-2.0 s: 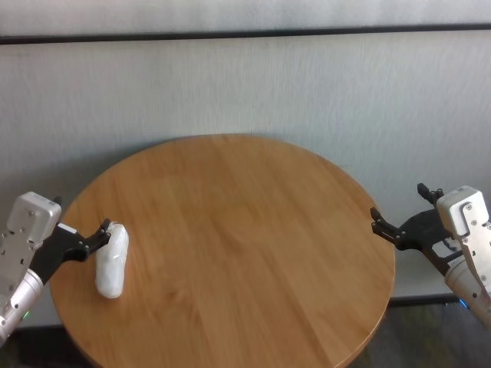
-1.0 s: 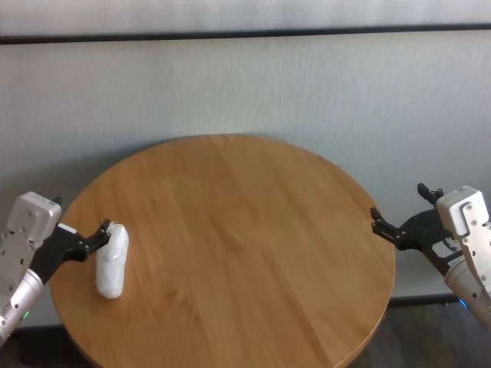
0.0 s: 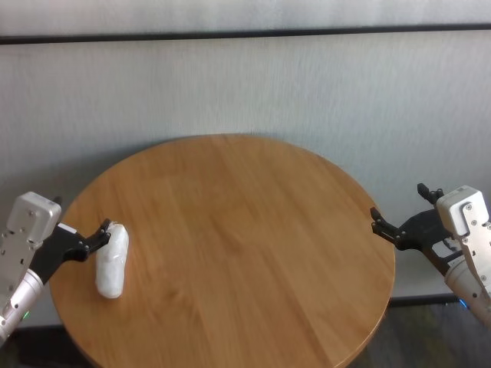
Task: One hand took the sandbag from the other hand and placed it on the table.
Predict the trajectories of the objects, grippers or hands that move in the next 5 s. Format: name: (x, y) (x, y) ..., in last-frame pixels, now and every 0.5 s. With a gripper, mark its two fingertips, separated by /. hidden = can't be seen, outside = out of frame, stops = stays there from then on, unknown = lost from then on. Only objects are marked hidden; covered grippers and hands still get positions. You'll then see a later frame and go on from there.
robot's left gripper: (61, 190)/(106, 212) (61, 190)/(106, 212) (63, 191)/(107, 213) (66, 202)/(112, 221) (72, 228)/(119, 241) (82, 241)/(127, 251) (87, 249)/(132, 260) (86, 255)/(131, 265) (87, 257)/(131, 267) (88, 259)/(132, 269) (89, 261)/(132, 271)

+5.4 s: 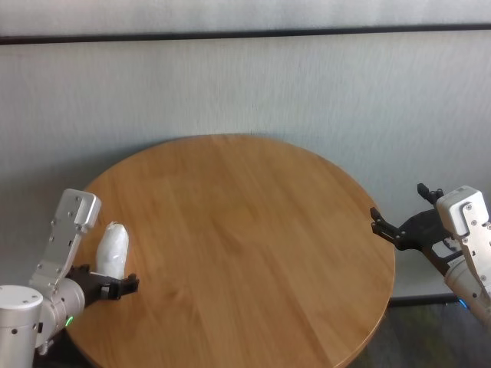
white wrapped sandbag: (112, 260) (112, 260) (113, 260) (115, 259) (117, 258) (117, 258) (117, 258) (117, 258) (118, 258) (122, 256) (134, 243)
robot's left gripper: (90, 261)/(133, 271) (91, 259)/(135, 269) (93, 260)/(133, 269) (98, 261)/(129, 268) (102, 262)/(124, 267) (104, 262)/(122, 267) (104, 263)/(121, 267) (104, 263)/(121, 267) (105, 263)/(121, 267) (109, 262)/(125, 266) (123, 249)/(139, 254)

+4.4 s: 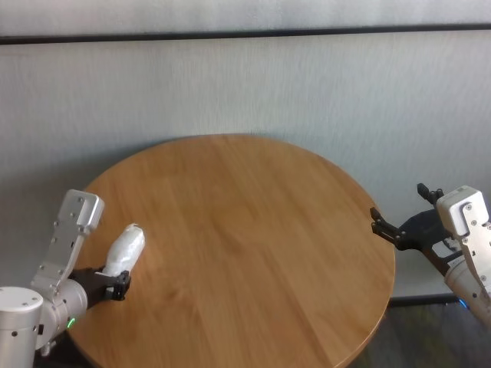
white wrapped sandbag: (120, 258) (129, 246) (153, 233) (176, 221) (200, 216) (225, 217) (244, 222) (253, 221) (246, 214) stops
robot's left gripper: (107, 263)/(124, 267) (119, 252)/(135, 257) (142, 238)/(157, 245) (162, 226)/(176, 234) (186, 219)/(199, 228) (210, 218)/(223, 229) (231, 222)/(243, 235) (239, 220)/(251, 234) (233, 213)/(246, 225) stops

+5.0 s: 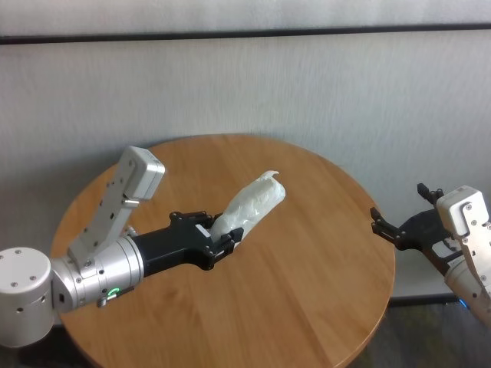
robot's right gripper: (371, 212)/(413, 191) (365, 214)/(407, 193) (356, 211)/(397, 193) (345, 206)/(384, 192) (332, 201)/(367, 191) (327, 197)/(356, 193) (313, 197)/(336, 200) (303, 195)/(321, 203) (293, 194)/(308, 204) (276, 195)/(292, 205) (266, 195)/(281, 207)

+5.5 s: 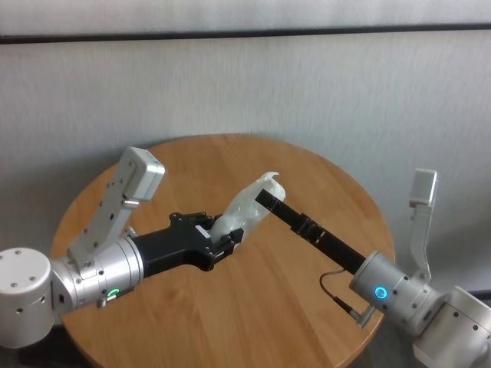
robot's right gripper: (258, 192)/(272, 205) (251, 191)/(266, 204) (250, 190)/(265, 203) (248, 191)/(264, 203) (247, 192)/(263, 204) (247, 192)/(263, 204) (247, 192)/(262, 204) (249, 193)/(260, 202) (250, 194)/(259, 201) stops

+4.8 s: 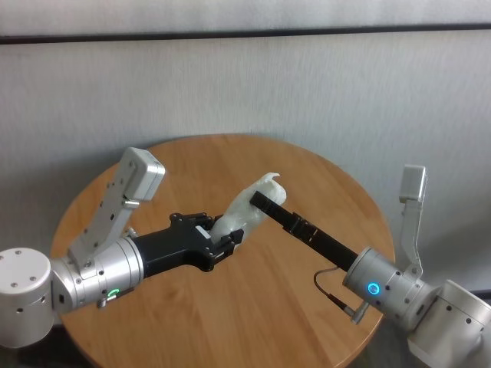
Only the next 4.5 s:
white wrapped sandbag: (246, 212) (248, 212) (250, 211) (252, 209) (261, 208) (271, 206) (281, 205) (286, 204) (290, 203) (297, 201)
robot's left gripper: (231, 211)/(243, 223) (229, 209)/(246, 225) (224, 204)/(251, 231) (220, 201)/(253, 232) (214, 196)/(248, 226) (202, 188)/(238, 215) (189, 184)/(227, 208) (175, 180)/(214, 202) (163, 178)/(203, 197) (153, 177)/(195, 195)
robot's right gripper: (252, 196)/(260, 202) (253, 195)/(262, 202) (256, 193)/(265, 199) (260, 190)/(269, 197) (266, 188)/(276, 195) (277, 188)/(287, 194) (287, 187)/(297, 193) (292, 186)/(303, 192) (297, 185)/(307, 191) (304, 183)/(314, 190)

